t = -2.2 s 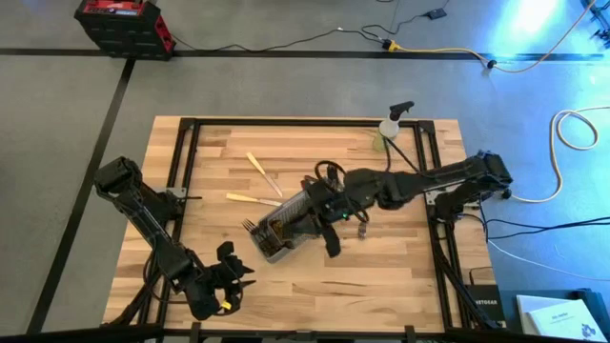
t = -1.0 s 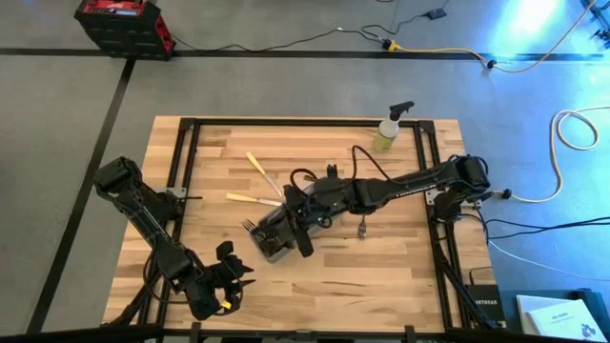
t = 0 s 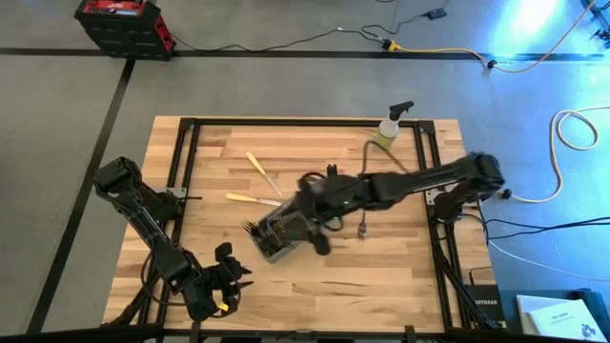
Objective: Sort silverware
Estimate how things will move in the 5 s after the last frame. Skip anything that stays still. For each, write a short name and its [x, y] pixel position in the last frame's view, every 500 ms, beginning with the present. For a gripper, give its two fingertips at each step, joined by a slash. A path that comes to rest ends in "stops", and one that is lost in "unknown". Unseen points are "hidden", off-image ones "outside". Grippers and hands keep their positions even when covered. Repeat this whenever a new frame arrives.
silver fork: [364, 213] [364, 213] [364, 213] [364, 213] [363, 217] [353, 241] [316, 276] [287, 253] [264, 234] stops
robot's right gripper: [282, 240]/[278, 219] [363, 234]/[363, 219] [373, 211]/[363, 206] [366, 216]/[360, 214] [367, 214]/[364, 213] [364, 243]/[364, 243] [299, 285]/[299, 285] [261, 244]/[261, 244] [265, 242]/[264, 239] [279, 232]/[273, 212] [338, 247]/[333, 230]

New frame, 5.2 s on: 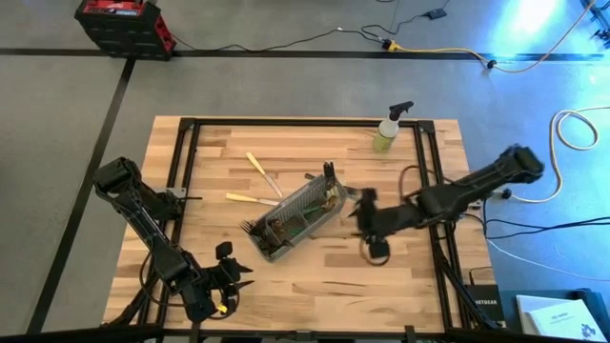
green-handled gold fork: [338, 192] [338, 192] [336, 191] [335, 191] [360, 199] [373, 203] [356, 195] [304, 208] [287, 214] [284, 221] [279, 234]
dark metal fork: [334, 185] [334, 185] [333, 184] [331, 183] [347, 195] [355, 200] stops
robot's right gripper: [348, 233]/[346, 218] [351, 198]/[354, 187] [340, 201]/[343, 191] [341, 197]/[343, 193] [362, 210]/[362, 210] [384, 202]/[384, 202] [350, 196]/[350, 196] [290, 209]/[290, 209] [282, 214]/[282, 214] [280, 221]/[282, 214] [302, 223]/[309, 206]

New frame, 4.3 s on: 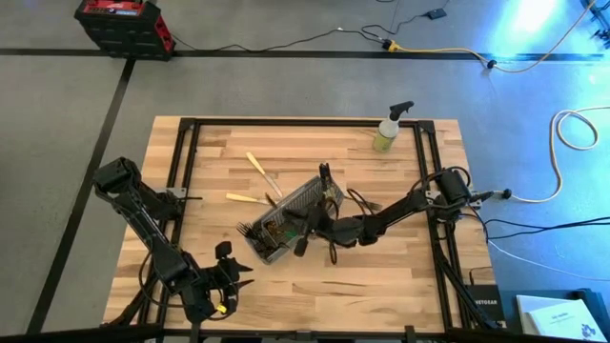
green-handled gold fork: [286, 215] [281, 228] [278, 236] stops
dark metal fork: [355, 200] [355, 200] [355, 200] [355, 200] [364, 197] [373, 195] [375, 189] [348, 175] [317, 190] [297, 204] [277, 219]
robot's right gripper: [283, 213]/[283, 212] [282, 238]/[286, 221] [344, 218]/[349, 203] [363, 213]/[366, 203] [355, 202]/[358, 194] [356, 203]/[357, 200] [387, 189]/[387, 189] [366, 172]/[366, 172] [304, 190]/[304, 190] [273, 203]/[273, 203] [270, 216]/[270, 216]

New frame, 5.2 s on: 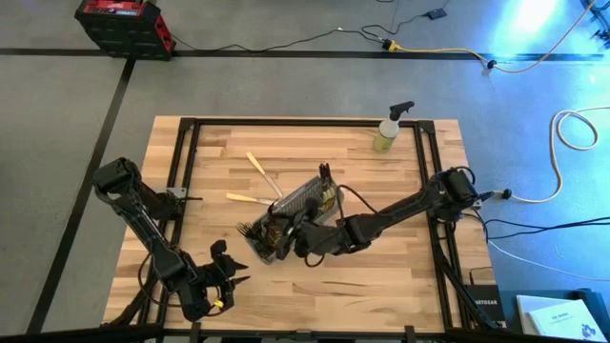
gray cutlery basket: [294, 219] [294, 219] [294, 219] [294, 219] [294, 219] [311, 221] [320, 222] stops
gold fork: [262, 238] [262, 238] [262, 238] [263, 238] [264, 238] [287, 246] [301, 250] stops
silver fork: [261, 238] [261, 238] [261, 238] [262, 238] [263, 238] [286, 246] [300, 250] stops
green-handled gold fork: [278, 236] [278, 236] [278, 236] [279, 236] [279, 236] [295, 244] [308, 249] stops
dark metal fork: [275, 220] [269, 233] [267, 235] [268, 235] [270, 234] [294, 245] [310, 252] stops
robot's left gripper: [249, 268]/[250, 276] [249, 267]/[251, 275] [250, 266]/[251, 274] [240, 243]/[243, 249] [247, 229]/[251, 234] [277, 238]/[280, 243] [292, 234]/[295, 240] [267, 213]/[269, 220] [256, 205]/[255, 212] [250, 191]/[250, 201] [248, 193]/[247, 202]
robot's right gripper: [270, 217]/[269, 218] [267, 227]/[265, 230] [274, 228]/[273, 229] [292, 242]/[292, 242] [306, 253]/[306, 253] [348, 249]/[348, 249] [346, 256]/[346, 256] [350, 267]/[350, 267] stops

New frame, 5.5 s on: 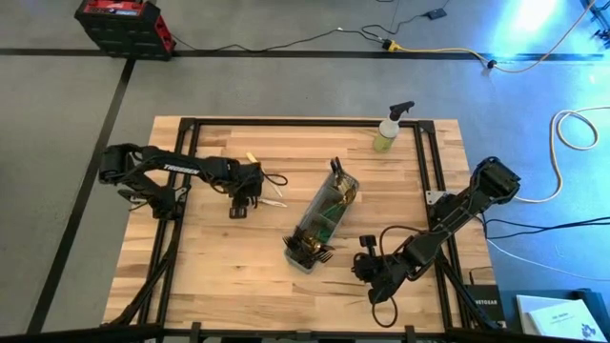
cream-handled knife: [256, 200] [256, 199] [252, 198] [250, 221] stops
robot's left gripper: [248, 196]/[247, 202] [247, 197]/[247, 199] [246, 194]/[246, 194] [242, 184]/[243, 185] [253, 221]/[254, 226] [251, 232]/[254, 239] [248, 236]/[252, 241] [245, 239]/[248, 243] [241, 234]/[245, 239] [235, 227]/[244, 238] [241, 230]/[246, 236]

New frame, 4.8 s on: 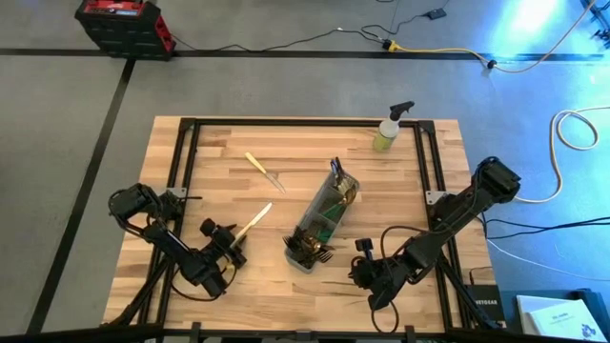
cream-handled knife: [250, 226] [249, 223] [248, 221] [247, 206] [244, 172] [280, 152] [343, 139] [360, 140] [376, 141] [371, 145] [368, 148]
robot's left gripper: [237, 226]/[246, 235] [242, 232]/[244, 234] [240, 231]/[242, 233] [240, 221]/[242, 224] [235, 187]/[237, 189] [272, 162]/[274, 164] [328, 147]/[329, 150] [365, 142]/[366, 145] [365, 146]/[366, 149] [360, 150]/[362, 153] [358, 153]/[359, 156]
robot's right gripper: [349, 276]/[349, 276] [348, 276]/[348, 276] [348, 276]/[348, 276] [347, 278]/[347, 278] [357, 265]/[357, 265] [364, 234]/[364, 234] [368, 203]/[368, 203] [393, 169]/[393, 169] [398, 157]/[398, 157] [378, 188]/[378, 188] [369, 185]/[369, 185]

